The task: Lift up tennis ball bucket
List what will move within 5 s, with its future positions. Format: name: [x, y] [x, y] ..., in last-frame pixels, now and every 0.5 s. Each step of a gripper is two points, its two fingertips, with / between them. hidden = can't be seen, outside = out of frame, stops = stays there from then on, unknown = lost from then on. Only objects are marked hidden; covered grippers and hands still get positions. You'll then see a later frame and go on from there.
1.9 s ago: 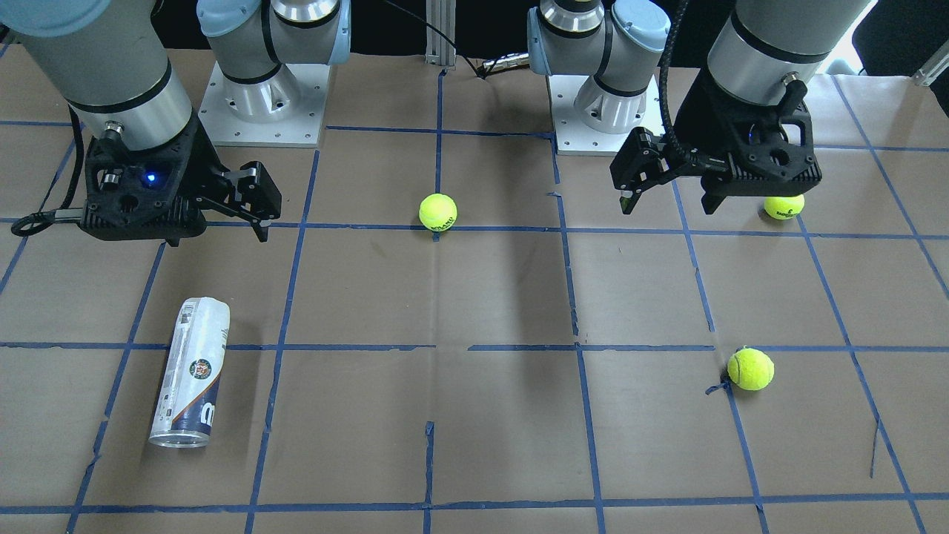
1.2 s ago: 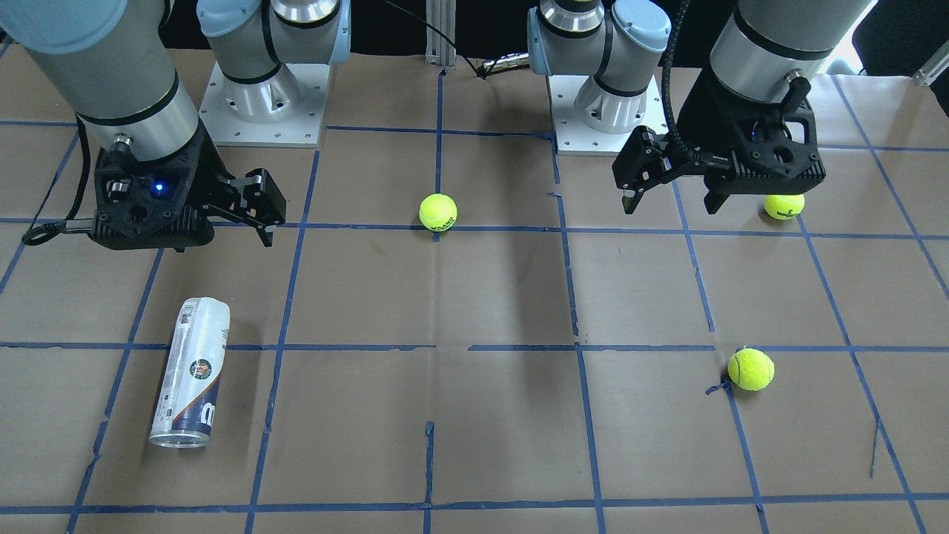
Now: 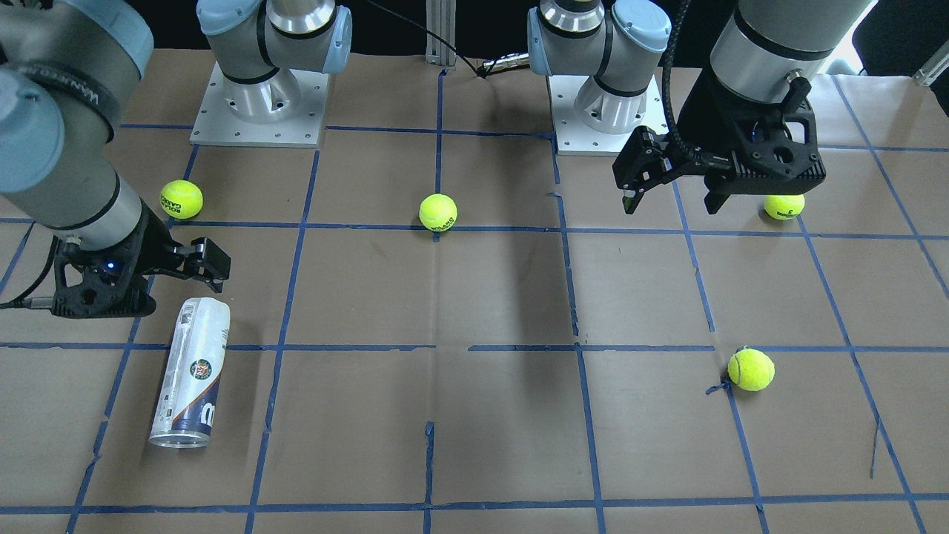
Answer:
clear tennis ball can with white label: [191, 372] [191, 372] [191, 372] [191, 372] [191, 375] [245, 391] [306, 409] [379, 422] [433, 429] stops
robot's right gripper: [216, 309]/[148, 312] [214, 349]/[150, 356] [219, 365]/[158, 372] [223, 372]/[163, 378] [215, 375]/[171, 381] [226, 387]/[176, 398] [319, 393]/[273, 423] [411, 394]/[386, 435] [448, 414]/[441, 458] [440, 408]/[437, 453] [442, 392]/[436, 450]

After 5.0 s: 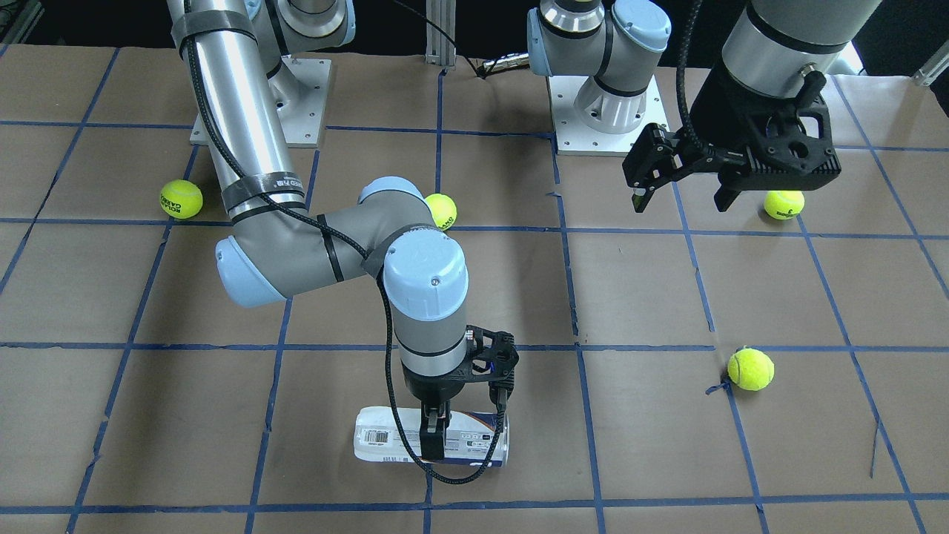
clear tennis ball can with white label: [432, 433] [432, 433] [432, 433] [432, 433] [432, 433] [432, 433] [432, 433] [432, 433] [432, 427] [443, 417] [498, 403]
robot's left gripper: [715, 206]/[640, 207] [723, 215]/[649, 212] [671, 297]/[611, 289] [599, 375]/[551, 365] [551, 398]/[511, 383] [529, 422]/[494, 408] [515, 427]/[483, 418] [498, 429]/[479, 425] [480, 422]/[475, 421] [466, 388]/[463, 388] [486, 378]/[482, 378]
robot's right gripper: [442, 392]/[436, 450] [428, 393]/[393, 453] [342, 345]/[275, 395] [314, 275]/[239, 309] [266, 225]/[190, 243] [241, 205]/[164, 215] [237, 210]/[161, 210] [243, 211]/[168, 206] [247, 211]/[172, 203] [263, 208]/[189, 199] [272, 208]/[198, 199]

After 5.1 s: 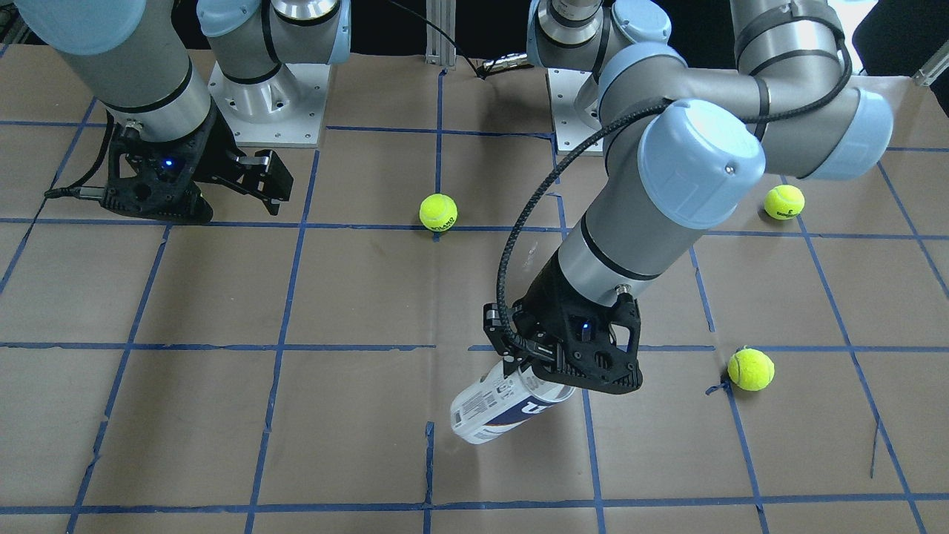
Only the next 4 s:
clear tennis ball can with white label: [515, 399] [522, 413] [529, 426] [539, 430] [550, 433] stops
robot's left gripper: [510, 369]/[506, 369] [523, 363]/[519, 362] [507, 401]/[502, 400] [508, 400]/[491, 396] [545, 377]/[475, 358] [622, 289]/[544, 275] [659, 231]/[578, 220] [662, 227]/[584, 219] [663, 224]/[585, 216]

